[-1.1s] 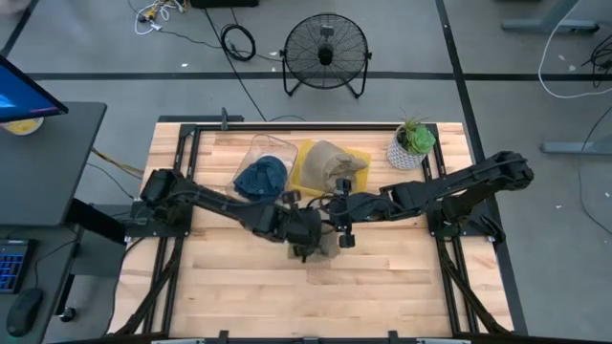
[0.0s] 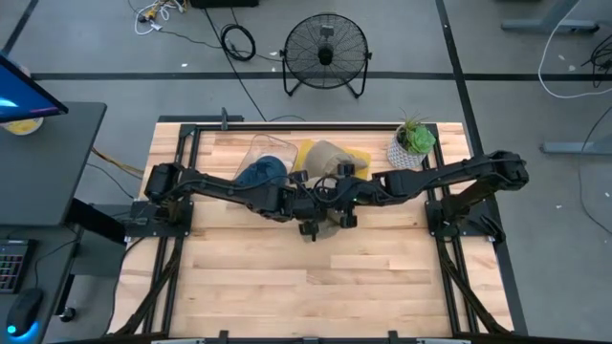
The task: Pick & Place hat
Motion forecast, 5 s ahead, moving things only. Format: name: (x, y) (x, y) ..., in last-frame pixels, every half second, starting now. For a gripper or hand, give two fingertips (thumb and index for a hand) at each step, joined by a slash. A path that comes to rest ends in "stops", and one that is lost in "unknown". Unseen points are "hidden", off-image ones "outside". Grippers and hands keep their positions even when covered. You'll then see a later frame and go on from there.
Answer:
beige cloth hat: (320, 210) (323, 206) (329, 186) (331, 170) (327, 172) (328, 179) (329, 179) (331, 178) stops
robot's left gripper: (317, 201)/(317, 202) (316, 195)/(317, 201) (290, 180)/(293, 192) (277, 168)/(282, 180) (276, 160)/(281, 171) (272, 153)/(277, 164) (272, 153)/(277, 164) (272, 153)/(277, 164) (271, 153)/(276, 164) (269, 154)/(275, 165) (241, 148)/(247, 160)
robot's right gripper: (328, 196)/(327, 191) (330, 192)/(330, 192) (336, 181)/(336, 180) (343, 153)/(343, 153) (336, 166)/(336, 166) (339, 168)/(337, 165) (340, 167)/(338, 158) (332, 184)/(332, 184) (334, 189)/(334, 189) (338, 186)/(338, 184) (354, 178)/(354, 172)

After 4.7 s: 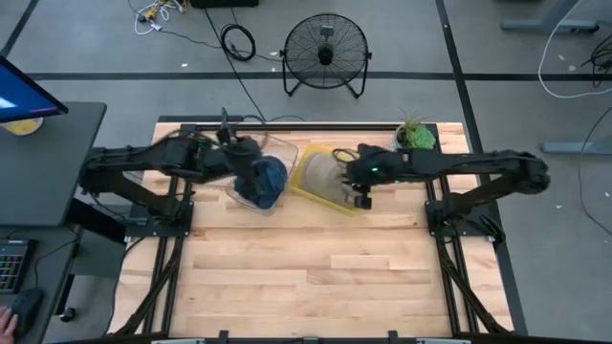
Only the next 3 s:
human hand: (0, 316)/(3, 307) (2, 310)/(14, 300) (2, 309)/(18, 298) stops
robot's left gripper: (261, 151)/(267, 162) (229, 158)/(234, 169) (227, 174)/(230, 185) (232, 187)/(234, 198) (237, 195)/(237, 207) (238, 200)/(238, 212) (238, 200)/(238, 212)
robot's right gripper: (342, 183)/(342, 178) (363, 178)/(363, 172) (367, 185)/(367, 180) (373, 190)/(373, 184) (377, 193)/(377, 187) stops

